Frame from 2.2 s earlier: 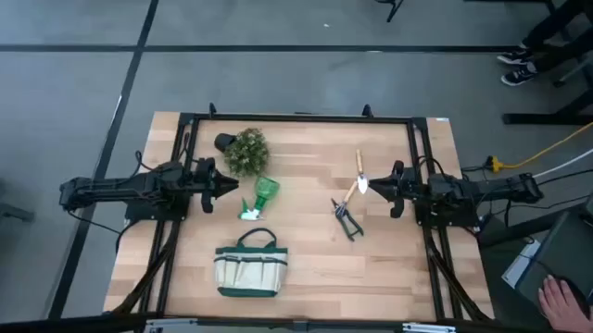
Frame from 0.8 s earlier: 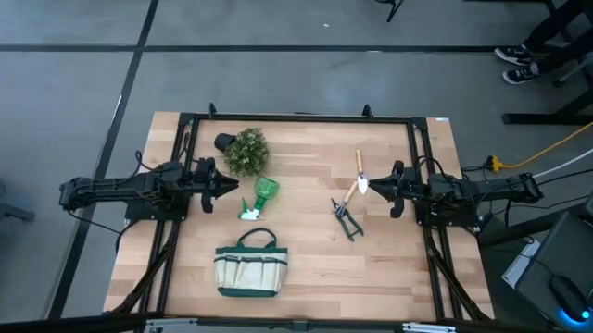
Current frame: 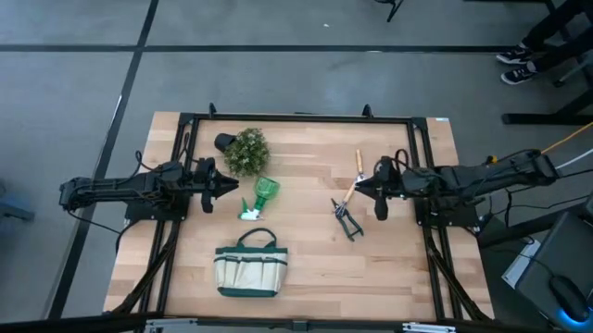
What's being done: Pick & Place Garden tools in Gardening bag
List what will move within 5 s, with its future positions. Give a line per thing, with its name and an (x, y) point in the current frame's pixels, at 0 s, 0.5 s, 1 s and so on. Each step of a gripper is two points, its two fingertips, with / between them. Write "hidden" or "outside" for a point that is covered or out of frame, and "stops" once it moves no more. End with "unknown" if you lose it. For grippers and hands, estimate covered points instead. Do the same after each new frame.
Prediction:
green and white gardening bag: (251, 267) (251, 267) (251, 267) (251, 267) (251, 267) (251, 268) (252, 272) (254, 277) (258, 276) (272, 258) (301, 214)
robot's right gripper: (354, 189)/(355, 185) (322, 182)/(324, 178) (316, 225)/(314, 221) (294, 231)/(294, 228) (281, 246)/(283, 239) (272, 255)/(274, 247) (276, 266)/(277, 257) (284, 276)/(284, 271) (284, 276)/(284, 276) (299, 254)/(299, 254) (329, 196)/(329, 196)

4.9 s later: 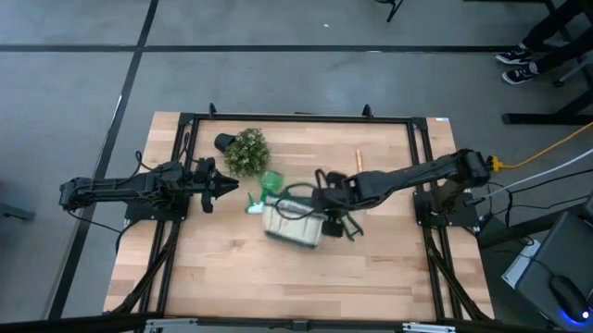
green and white gardening bag: (295, 219) (326, 191) (315, 187) (306, 191) stops
robot's right gripper: (324, 207)/(324, 207) (333, 186)/(333, 186) (321, 210)/(321, 210) (319, 225)/(319, 216) (330, 218)/(331, 207) (334, 195)/(337, 187) (323, 191)/(325, 184) (307, 194)/(309, 186) (296, 218)/(296, 210) (309, 226)/(309, 218) (358, 225)/(359, 217)

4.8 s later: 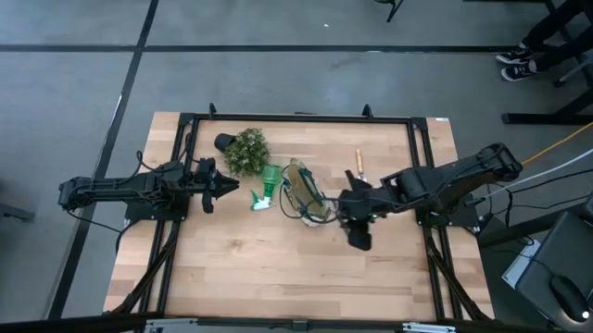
green-handled pruning shears: (347, 220) (347, 220) (347, 220) (347, 220) (346, 219) (345, 219) (346, 226) (352, 227) (348, 218) (331, 196) (323, 193)
robot's right gripper: (342, 226)/(343, 219) (356, 227)/(359, 221) (358, 230)/(365, 220) (356, 224)/(363, 216) (353, 227)/(359, 219) (362, 224)/(363, 223) (366, 236)/(366, 236) (364, 231)/(365, 230) (359, 225)/(360, 224) (338, 209)/(338, 209) (330, 200)/(330, 200)

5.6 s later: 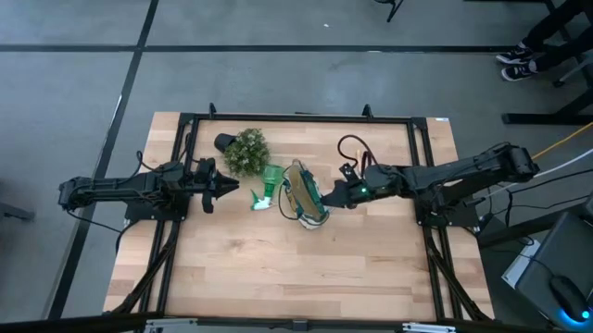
green-handled pruning shears: (313, 190) (309, 195) (305, 197) (306, 202) stops
robot's right gripper: (316, 202)/(317, 202) (315, 213)/(315, 214) (313, 207)/(315, 208) (311, 195)/(313, 196) (316, 199)/(317, 200) (332, 239)/(330, 236) (352, 222)/(352, 217) (349, 208)/(347, 203) (345, 202)/(344, 195) (349, 204)/(347, 193) (350, 207)/(350, 201)

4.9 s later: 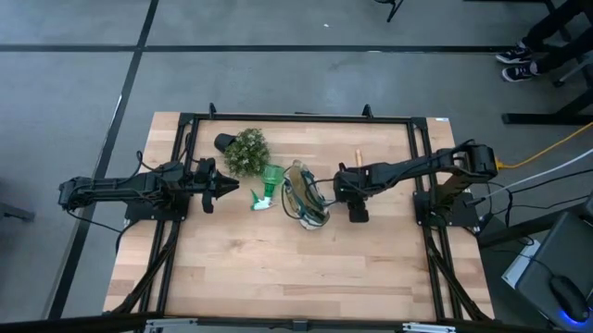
wooden-handled hand rake: (343, 198) (345, 198) (346, 199) (338, 193) (320, 173) (312, 171) (311, 179) (311, 177) (310, 177) (309, 184) (310, 189)
robot's right gripper: (350, 206)/(350, 199) (351, 215)/(351, 211) (350, 217)/(352, 215) (343, 200)/(346, 199) (316, 178)/(318, 178) (310, 181)/(311, 180) (310, 185)/(311, 183) (309, 183)/(310, 180) (308, 181)/(309, 178) (307, 191)/(308, 188) (310, 195)/(311, 193)

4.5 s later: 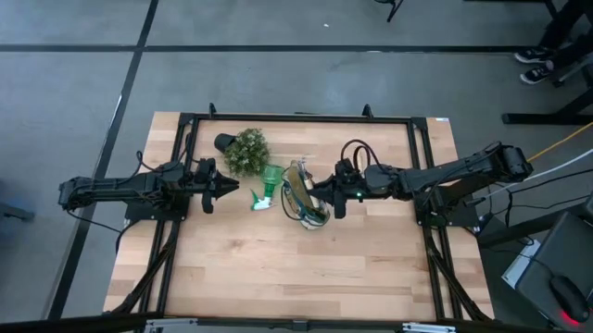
wooden-handled hand rake: (309, 184) (310, 189) (311, 189) (309, 188) (306, 187) (305, 188) (305, 188) (261, 212) (217, 236) (210, 238) (210, 237)
robot's right gripper: (307, 191)/(308, 188) (310, 195)/(311, 193) (311, 195)/(313, 193) (309, 191)/(311, 190) (304, 192)/(305, 190) (303, 193)/(305, 191) (303, 194)/(305, 191) (302, 198)/(305, 194) (300, 204)/(301, 198) (324, 246)/(318, 238) (327, 262)/(323, 253)

